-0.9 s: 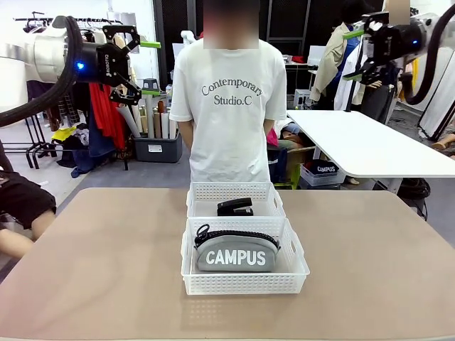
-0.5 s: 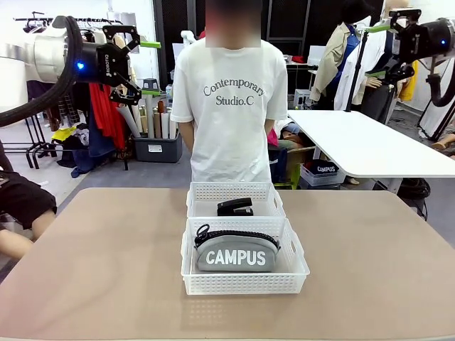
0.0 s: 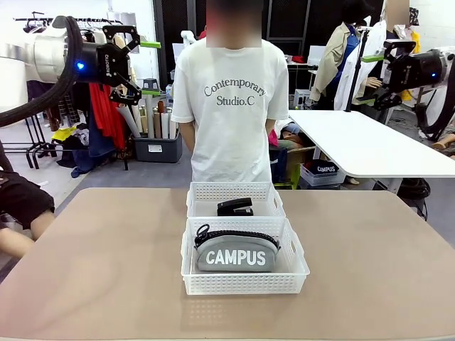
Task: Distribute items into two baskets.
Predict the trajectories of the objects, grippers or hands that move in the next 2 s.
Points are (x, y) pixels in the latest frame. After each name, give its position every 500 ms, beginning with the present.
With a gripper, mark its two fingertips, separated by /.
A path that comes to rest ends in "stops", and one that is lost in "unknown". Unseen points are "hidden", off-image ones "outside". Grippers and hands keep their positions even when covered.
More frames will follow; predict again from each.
robot's right gripper: (357, 100)/(362, 62) (343, 98)/(348, 60) (339, 96)/(344, 59) stops

